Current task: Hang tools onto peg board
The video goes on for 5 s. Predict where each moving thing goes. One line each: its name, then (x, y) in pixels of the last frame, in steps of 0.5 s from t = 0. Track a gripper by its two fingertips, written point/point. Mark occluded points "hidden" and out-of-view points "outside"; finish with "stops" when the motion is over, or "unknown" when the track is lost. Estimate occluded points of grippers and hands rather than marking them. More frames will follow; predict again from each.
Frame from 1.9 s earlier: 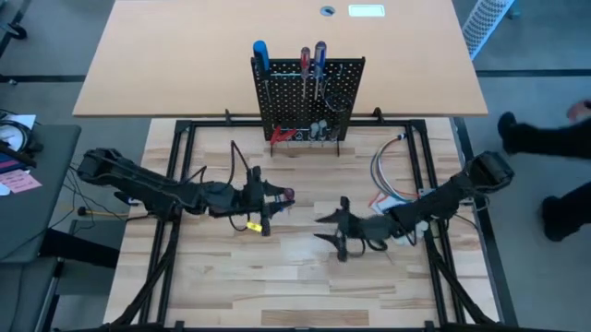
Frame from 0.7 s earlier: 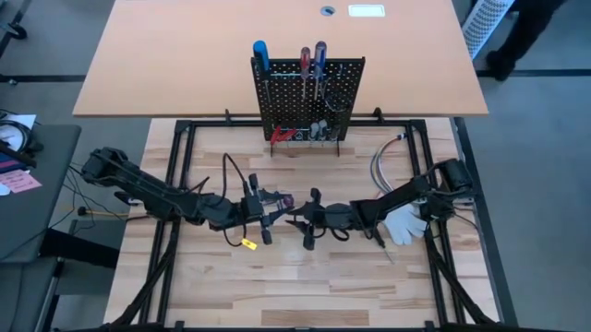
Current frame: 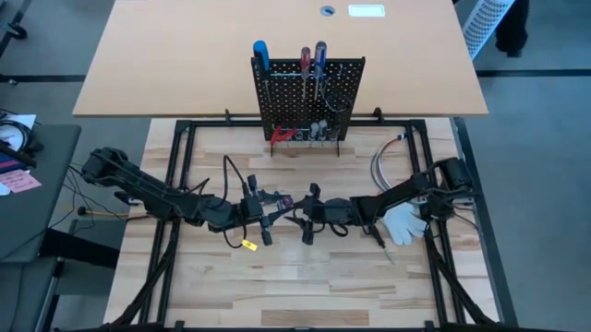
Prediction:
red-handled screwdriver: (285, 204) (289, 202) (282, 146) (274, 93) (275, 75) (279, 65) stops
robot's left gripper: (290, 197)/(292, 205) (289, 195)/(292, 207) (262, 178)/(270, 193) stops
robot's right gripper: (284, 218)/(286, 207) (286, 210)/(286, 209) (287, 173)/(287, 172) (278, 114)/(278, 114) (279, 100)/(279, 100) (285, 94)/(285, 94) (285, 95)/(287, 94) (284, 106)/(293, 97) (287, 110)/(296, 99) (290, 119)/(297, 106) (297, 100)/(304, 85)

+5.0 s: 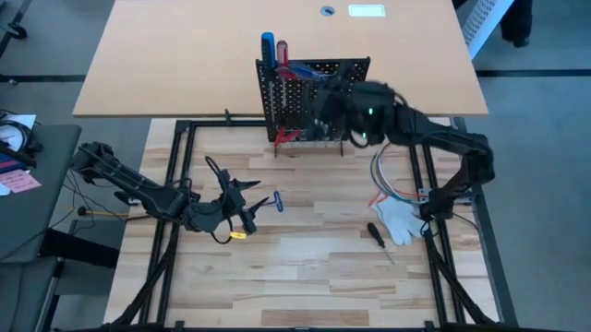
red-handled screwdriver: (283, 67) (283, 67) (283, 67) (286, 67) (289, 67) (293, 66) (305, 66) stops
small red-handled screwdriver: (297, 75) (297, 75) (297, 75) (300, 74) (303, 73) (308, 73) (319, 73) stops
blue clear-handled screwdriver: (313, 75) (313, 75) (314, 72) (320, 67) (326, 62) (332, 58) (339, 57) (344, 62) (349, 66) stops
black pegboard: (311, 101) (311, 101) (311, 101) (314, 101) (316, 101) (321, 101) (331, 101) stops
robot's right gripper: (297, 100)/(304, 85) (299, 79)/(309, 60) (300, 68)/(309, 53) (316, 53)/(326, 43) (320, 49)/(331, 40) (325, 38)/(336, 31) (333, 40)/(344, 32) (337, 50)/(350, 40) (334, 57)/(350, 41) (311, 91)/(320, 71) (312, 70)/(318, 61)

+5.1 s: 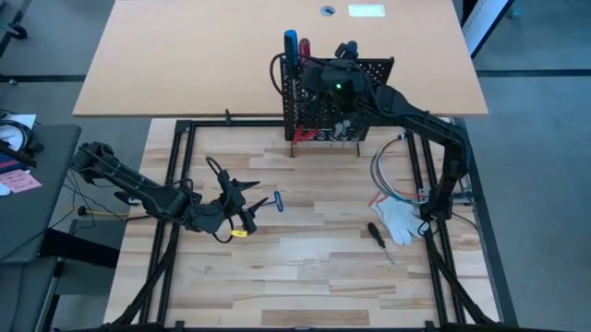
red-handled screwdriver: (305, 65) (308, 65) (318, 66) (323, 68) (324, 68) (324, 68) (324, 68) (326, 68) stops
small red-handled screwdriver: (321, 74) (323, 71) (333, 56) (353, 44) (361, 38) (358, 41) (352, 50) (351, 56) (353, 62) (355, 66) (357, 69)
blue clear-handled screwdriver: (350, 67) (353, 66) (361, 69) (364, 74) (365, 77) (365, 78) (365, 78) (366, 78) (370, 77) (374, 74) (379, 71)
black pegboard: (333, 101) (335, 100) (343, 100) (347, 101) (348, 101) stops
robot's right gripper: (314, 68)/(318, 62) (317, 56)/(323, 49) (328, 41)/(335, 35) (356, 30)/(364, 26) (359, 27)/(367, 23) (354, 31)/(362, 27) (349, 40)/(356, 36) (347, 43)/(354, 39) (350, 51)/(356, 47) (347, 53)/(362, 44) (376, 57)/(393, 46)

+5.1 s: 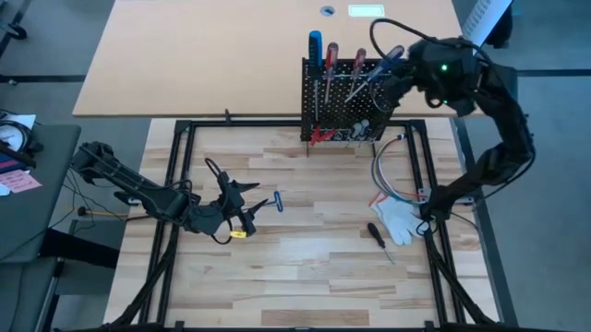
blue T-handle hex key: (273, 203) (273, 203) (273, 203) (273, 203) (273, 203) (273, 203) (274, 203) (283, 206) (294, 209) stops
robot's left gripper: (260, 184)/(268, 199) (260, 184)/(268, 199) (260, 184)/(268, 199) (260, 184)/(268, 199) (257, 195)/(263, 210) (262, 199)/(266, 209) (260, 205)/(263, 214) (269, 214)/(270, 214) (289, 216)/(289, 216) (290, 211)/(290, 211) (290, 211)/(290, 211)
robot's right gripper: (388, 64)/(404, 54) (402, 63)/(418, 57) (389, 55)/(400, 48) (390, 68)/(400, 59) (377, 173)/(381, 164) (345, 246)/(347, 239) (331, 253)/(333, 245) (330, 252)/(332, 245) (316, 242)/(318, 235) (304, 231)/(309, 219) (303, 215)/(308, 205)

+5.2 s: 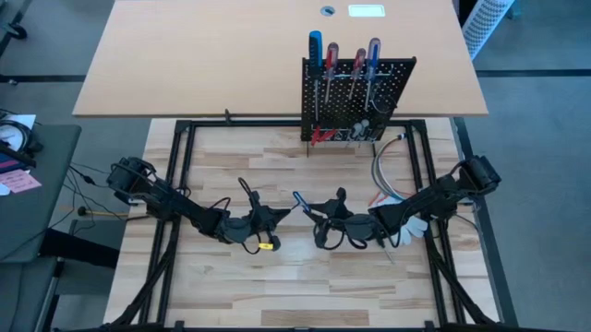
blue T-handle hex key: (296, 206) (302, 212) (308, 218) (313, 224) (316, 223) (320, 200) (322, 196) (322, 204) (324, 198) (328, 168) (331, 138)
robot's left gripper: (290, 211)/(290, 211) (290, 214)/(290, 214) (301, 224)/(303, 235) (309, 234)/(309, 237) (308, 236)/(308, 236) (324, 209)/(324, 209) (329, 211)/(329, 211) (329, 215)/(329, 215) (328, 212)/(328, 217) (309, 199)/(311, 209) (291, 221)/(292, 230)
robot's right gripper: (303, 211)/(307, 205) (310, 207)/(310, 206) (324, 220)/(324, 219) (325, 222)/(325, 221) (329, 223)/(329, 219) (352, 231)/(355, 219) (319, 222)/(323, 211) (322, 220)/(322, 218) (323, 218)/(323, 218) (325, 208)/(325, 208) (326, 173)/(326, 173)

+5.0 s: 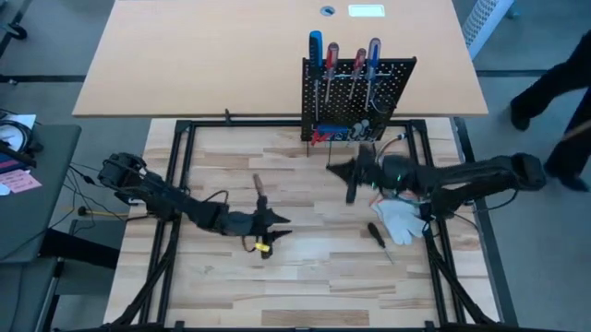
blue T-handle hex key: (331, 138) (346, 84) (348, 69) (348, 70) (348, 79) (347, 87) stops
robot's right gripper: (326, 173)/(326, 173) (331, 119)/(331, 119) (345, 103)/(345, 103) (339, 107)/(339, 107) (336, 112)/(337, 112) (334, 128)/(339, 121) (329, 151)/(332, 144) (338, 178)/(341, 170) (368, 227)/(371, 218) (359, 232)/(368, 215) (367, 235)/(376, 220)

